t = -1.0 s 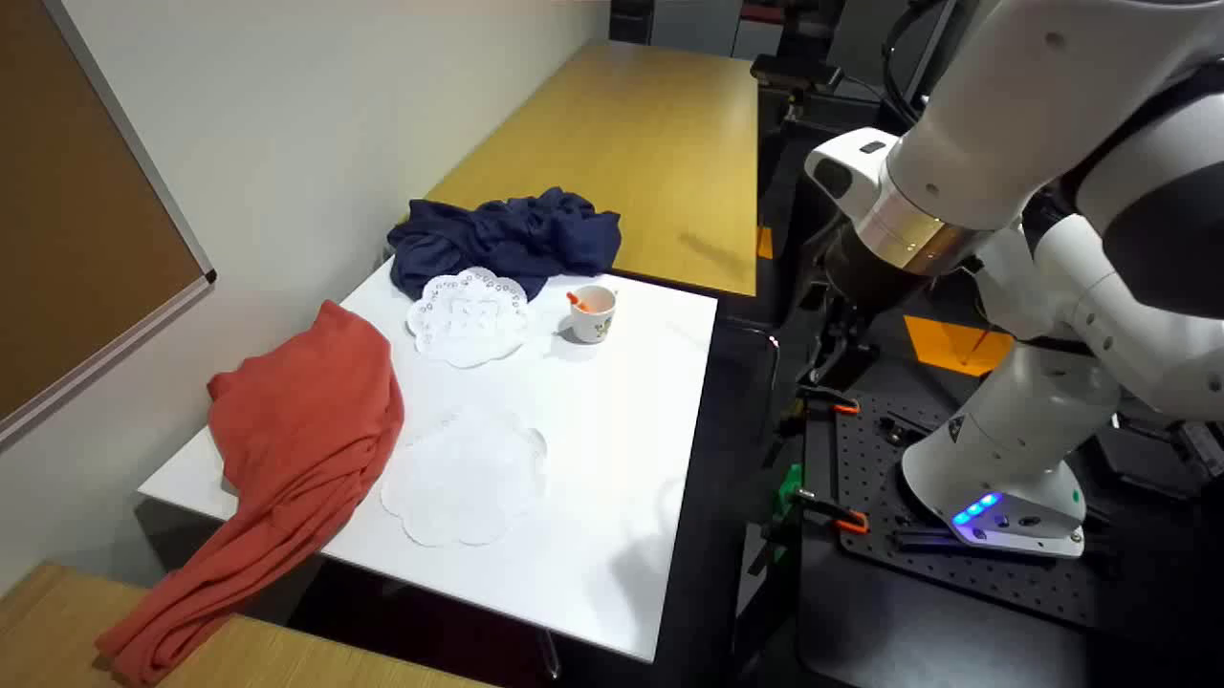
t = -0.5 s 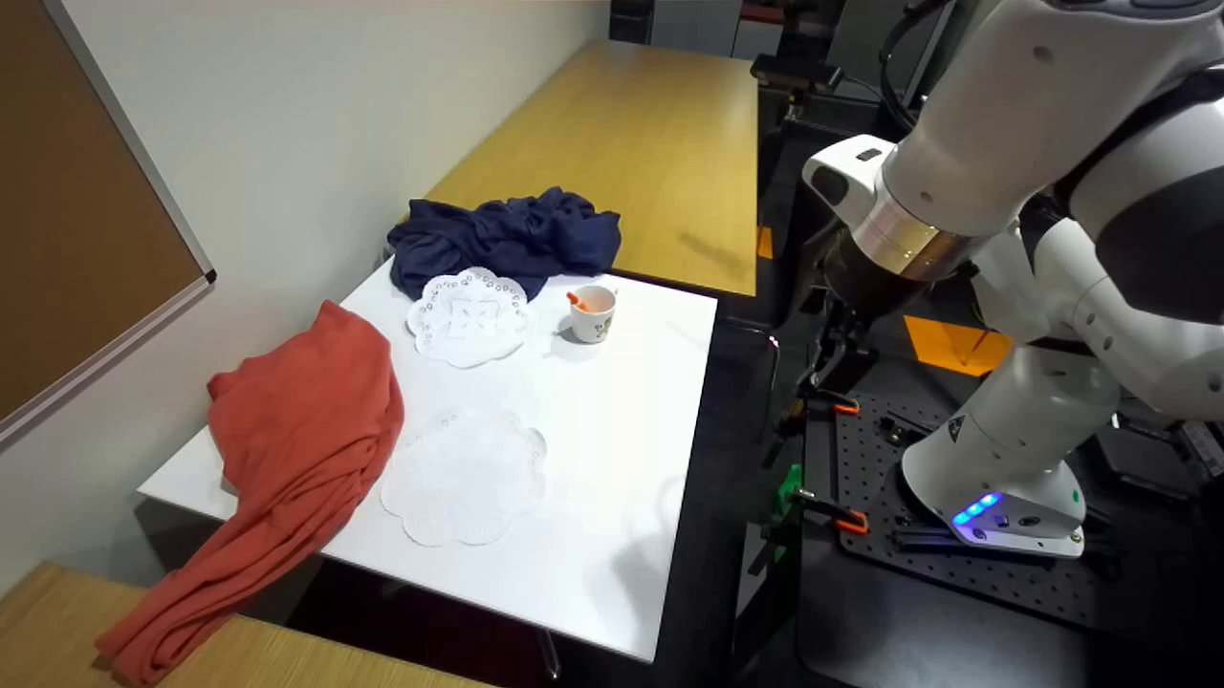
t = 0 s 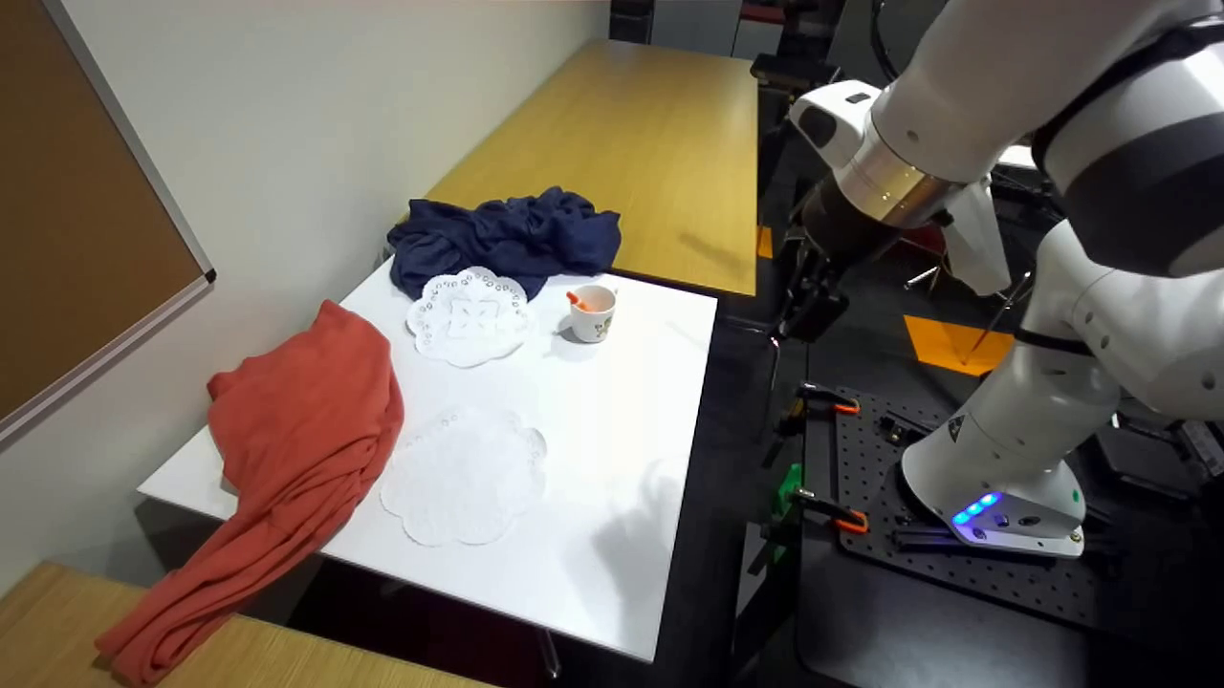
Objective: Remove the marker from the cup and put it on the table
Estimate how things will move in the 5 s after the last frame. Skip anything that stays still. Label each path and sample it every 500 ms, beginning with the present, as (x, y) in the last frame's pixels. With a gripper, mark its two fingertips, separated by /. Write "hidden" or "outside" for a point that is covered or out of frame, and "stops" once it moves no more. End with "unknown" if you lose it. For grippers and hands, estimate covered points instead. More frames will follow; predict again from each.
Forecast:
gripper: (774, 267)/(772, 333) (726, 213)/(722, 269) (687, 205)/(685, 253) (675, 225)/(668, 266) (673, 227)/(667, 268) (648, 221)/(640, 260) (625, 228)/(625, 266) (619, 236)/(622, 273) (615, 241)/(620, 279) (603, 256)/(613, 291) (596, 263)/(609, 295)

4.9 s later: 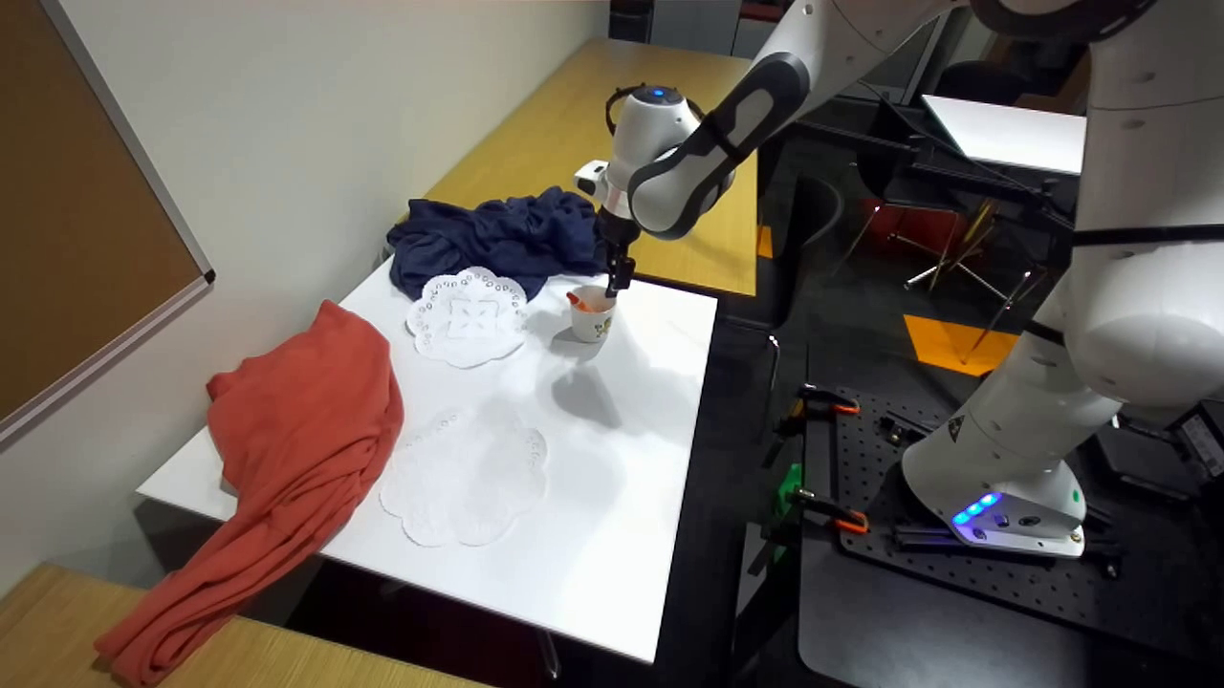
orange marker: (583, 310) (583, 310) (583, 310) (583, 310) (583, 308) (583, 305) (589, 287) (598, 273) (599, 292) (581, 323) (560, 344)
gripper: (597, 261)/(610, 294) (593, 275)/(603, 298) (588, 286)/(595, 302) (585, 295)/(590, 306) (580, 301)/(584, 312) (579, 302)/(582, 308) (582, 281)/(585, 288) (593, 261)/(595, 269) (593, 283)/(594, 291) (578, 317)/(579, 325) (541, 345)/(543, 353)

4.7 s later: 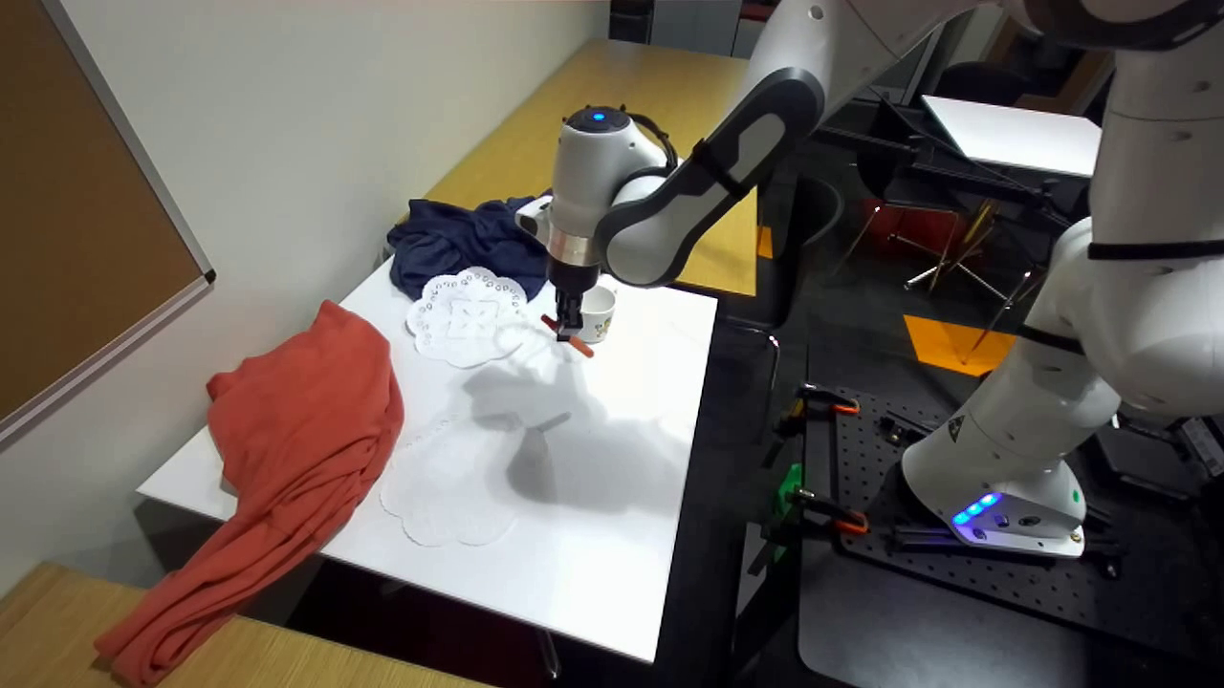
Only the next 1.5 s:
orange marker: (568, 336) (553, 351) (538, 366) (526, 378)
gripper: (560, 330)/(561, 338) (530, 357)/(531, 365) (525, 366)/(526, 375) (520, 353)/(524, 382)

